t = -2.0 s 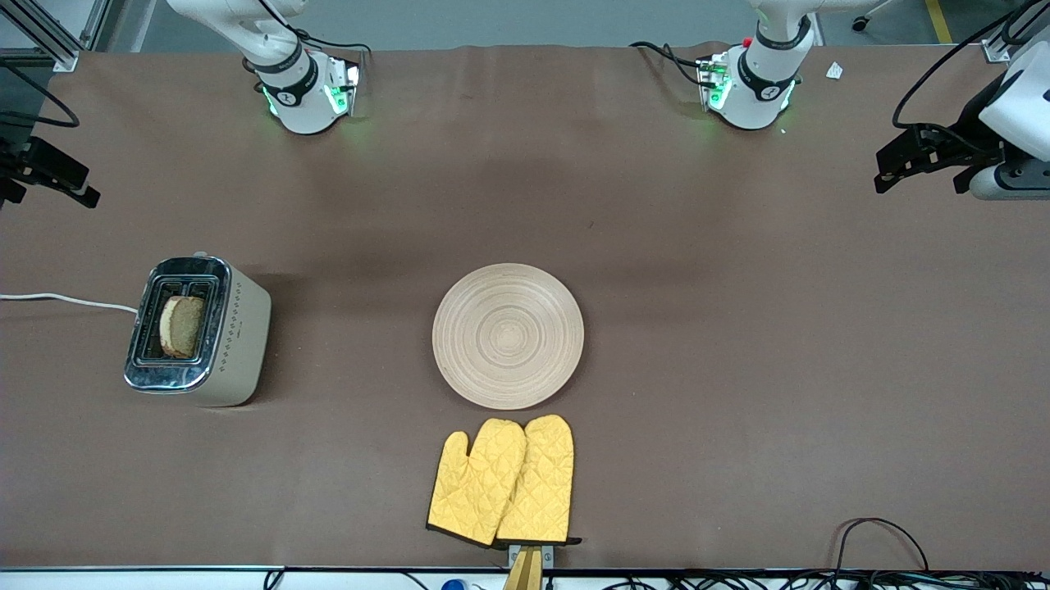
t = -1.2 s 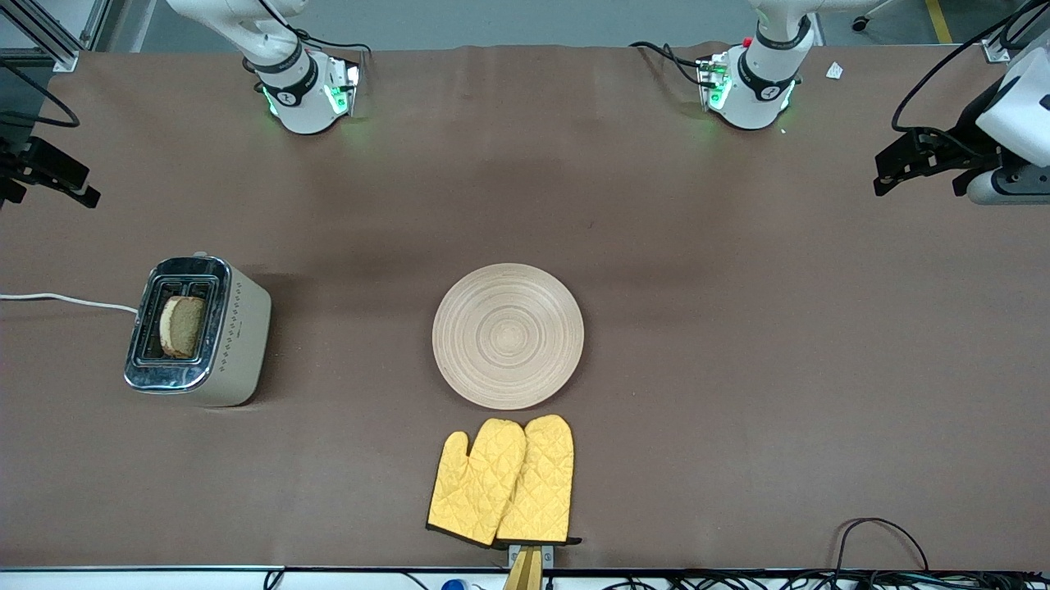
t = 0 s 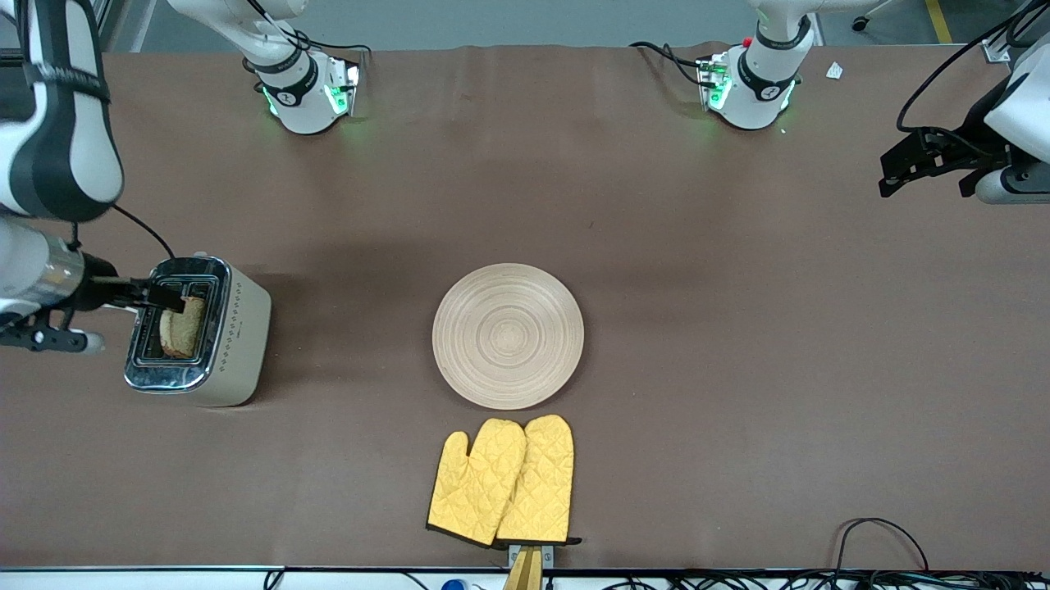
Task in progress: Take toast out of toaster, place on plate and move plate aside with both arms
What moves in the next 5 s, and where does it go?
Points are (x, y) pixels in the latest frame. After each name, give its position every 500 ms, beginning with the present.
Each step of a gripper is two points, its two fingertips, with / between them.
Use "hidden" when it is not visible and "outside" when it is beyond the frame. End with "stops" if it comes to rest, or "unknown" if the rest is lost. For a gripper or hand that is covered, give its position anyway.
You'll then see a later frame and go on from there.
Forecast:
slice of toast: (185, 326) (185, 326) (176, 321) (213, 313) (310, 310) hidden hidden (517, 341) stops
robot's left gripper: (885, 191)/(958, 191) (885, 192)/(958, 192) (886, 192)/(959, 192) (892, 193)/(964, 192) (893, 193)/(966, 192) (893, 193)/(966, 192) (867, 203)/(935, 205) (797, 261)/(852, 265) (715, 309)/(758, 312) (634, 341)/(660, 346) (581, 346)/(599, 351)
robot's right gripper: (126, 304)/(179, 308) (150, 325)/(184, 326) (166, 320)/(171, 320) (120, 287)/(124, 287) (291, 297)/(296, 297) (424, 300)/(428, 300) (460, 312)/(469, 315) (445, 315)/(489, 328) (369, 336)/(417, 358) (235, 334)/(289, 351) (103, 280)/(162, 290)

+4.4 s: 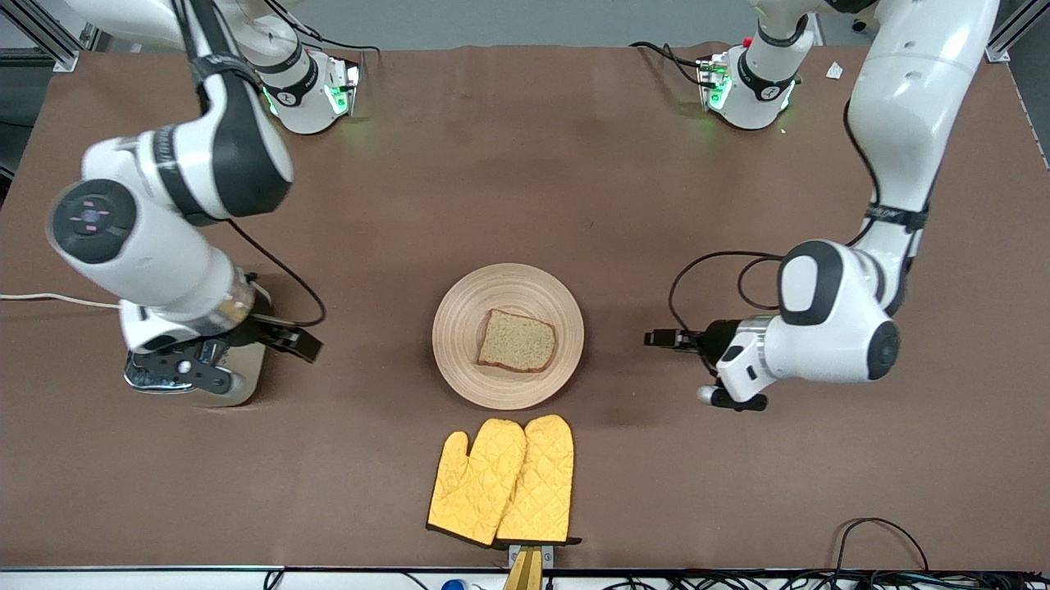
slice of toast: (517, 341) (516, 341) (514, 341) (530, 349) (578, 371) (634, 392) (741, 382) (789, 373) (784, 372) stops
round wooden plate: (509, 336) (507, 336) (505, 336) (520, 344) (568, 366) (625, 386) (732, 378) (780, 370) (777, 368) stops
robot's left gripper: (647, 337)/(675, 342) (589, 347)/(608, 352) (567, 341)/(578, 345) (565, 340)/(568, 341) (584, 357)/(587, 358) (698, 381)/(699, 382) (805, 371)/(806, 372) (851, 358)/(852, 359) (837, 353)/(839, 354) (836, 363)/(847, 369) (819, 383)/(846, 381)
robot's right gripper: (258, 338)/(311, 356) (126, 292)/(185, 302) (44, 239)/(109, 246) (40, 216)/(105, 222) (38, 215)/(104, 221) (37, 215)/(103, 221) (37, 215)/(104, 221) (34, 215)/(101, 221) (35, 213)/(103, 217) (39, 208)/(107, 212) (40, 207)/(108, 210)

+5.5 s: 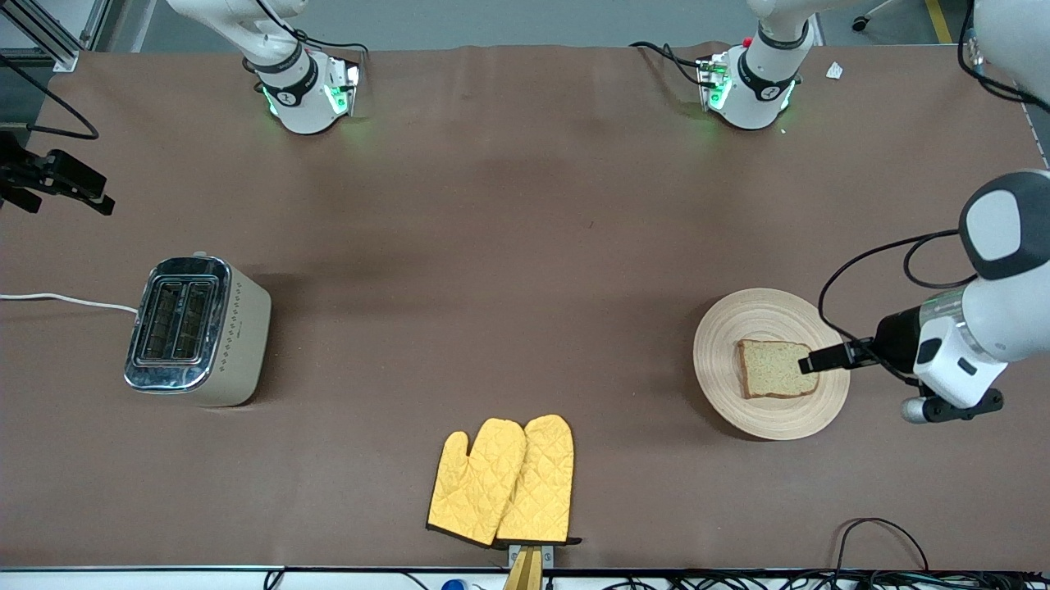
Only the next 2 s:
robot's left gripper: (803, 367)/(847, 361) (820, 309)/(882, 308) (839, 238)/(912, 236) (857, 186)/(932, 187) (859, 166)/(931, 166)
robot's right gripper: (40, 206)/(108, 209) (27, 202)/(97, 205) (19, 195)/(91, 198) stops

